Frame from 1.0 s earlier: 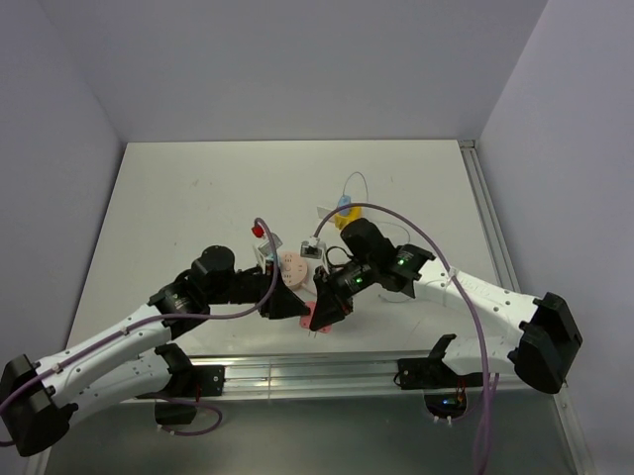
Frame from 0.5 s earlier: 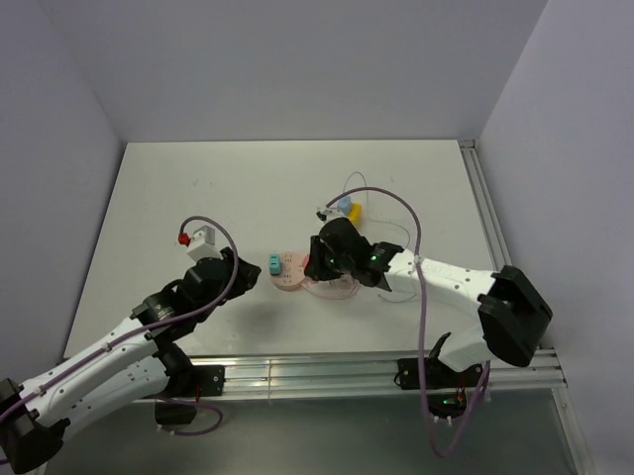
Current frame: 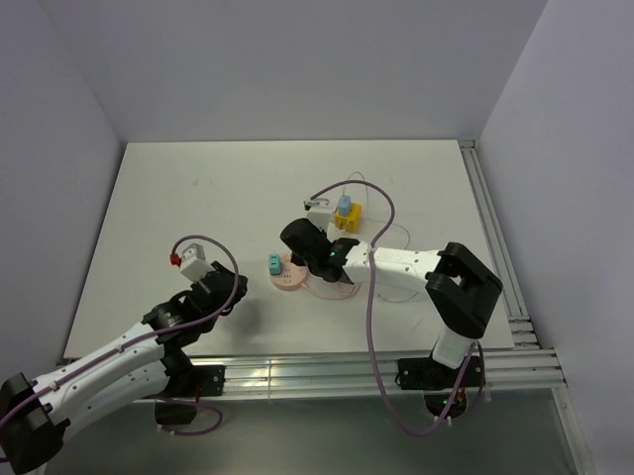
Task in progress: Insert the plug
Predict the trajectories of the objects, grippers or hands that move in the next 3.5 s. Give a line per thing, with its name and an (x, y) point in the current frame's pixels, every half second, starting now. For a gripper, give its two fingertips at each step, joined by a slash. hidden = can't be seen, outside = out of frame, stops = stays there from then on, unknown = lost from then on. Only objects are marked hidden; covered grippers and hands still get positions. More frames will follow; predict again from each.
robot's left gripper: (238, 282)/(244, 278) (244, 281)/(248, 278) (246, 278)/(251, 275) (248, 279)/(252, 275) (247, 279)/(252, 276) (246, 280)/(251, 277) (242, 282)/(247, 278) (232, 285)/(255, 269)
robot's right gripper: (296, 249)/(301, 249) (301, 258)/(307, 259) (301, 262)/(306, 262) (295, 260)/(300, 261) (294, 261)/(299, 261) (293, 260)/(298, 260) (286, 255)/(304, 255) (299, 246)/(334, 245)

